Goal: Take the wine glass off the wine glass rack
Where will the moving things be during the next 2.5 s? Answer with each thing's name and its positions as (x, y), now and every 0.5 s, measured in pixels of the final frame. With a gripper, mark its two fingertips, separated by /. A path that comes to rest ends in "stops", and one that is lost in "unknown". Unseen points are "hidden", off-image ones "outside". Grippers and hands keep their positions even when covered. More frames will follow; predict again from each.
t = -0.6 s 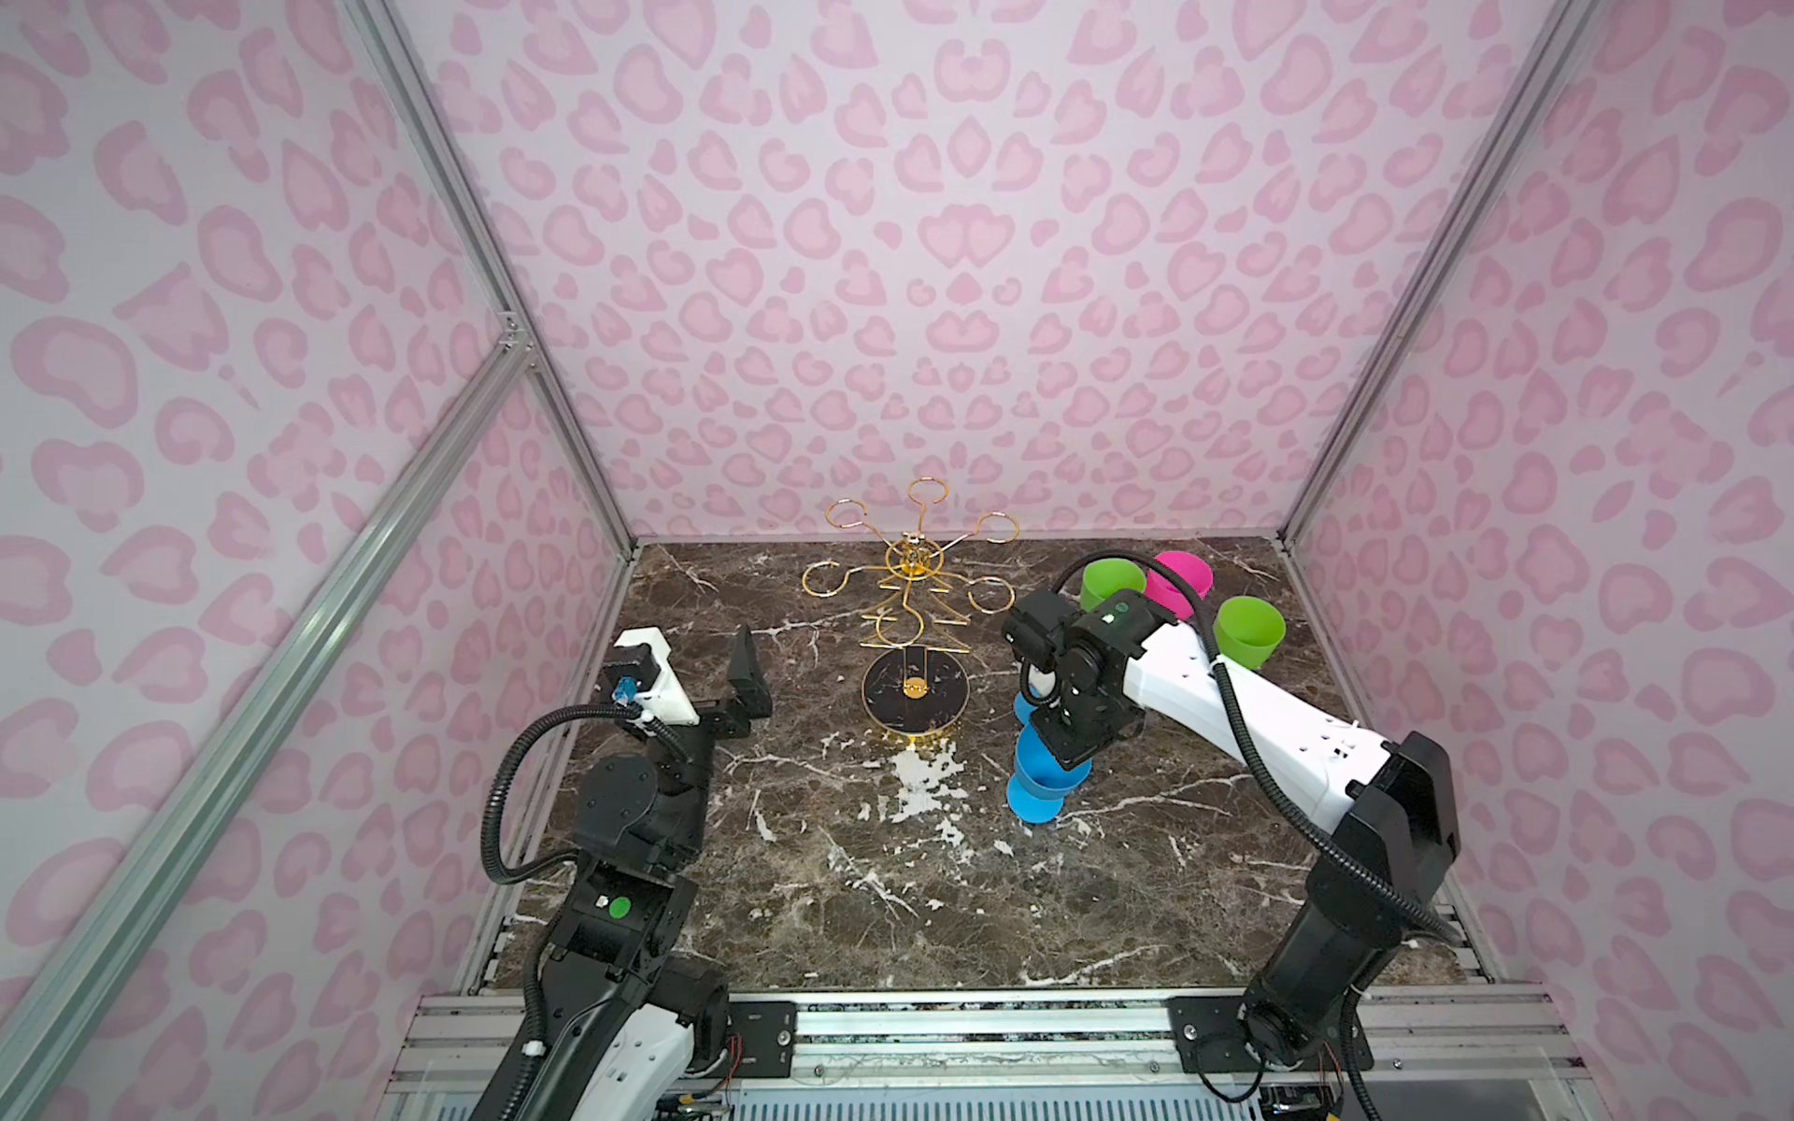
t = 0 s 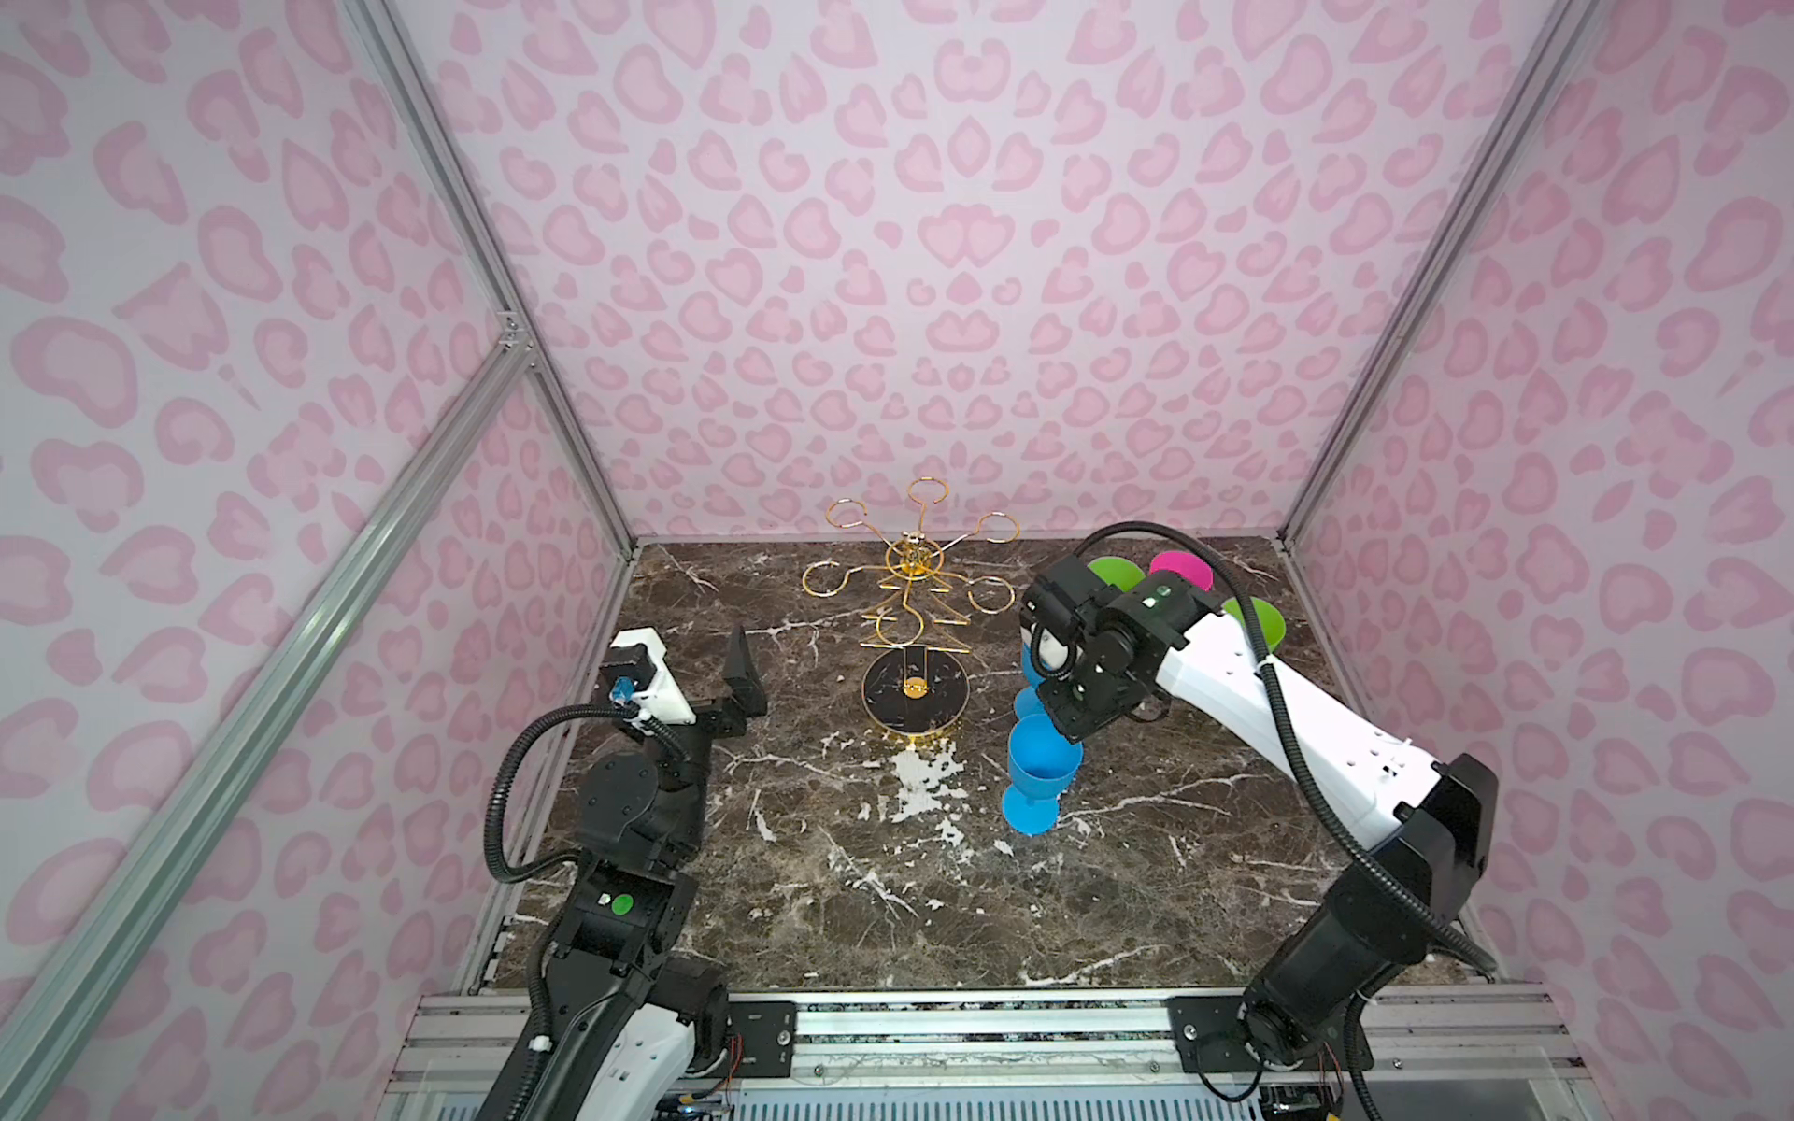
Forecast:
robot's left gripper: (650, 636)/(740, 626) (683, 662)/(765, 654) (672, 709)/(749, 698) (680, 716)/(753, 708) (687, 695)/(757, 689) (687, 691)/(758, 684)
robot's right gripper: (1060, 727)/(1090, 709) (1118, 684)/(1193, 669) (1152, 692)/(1229, 688) stops

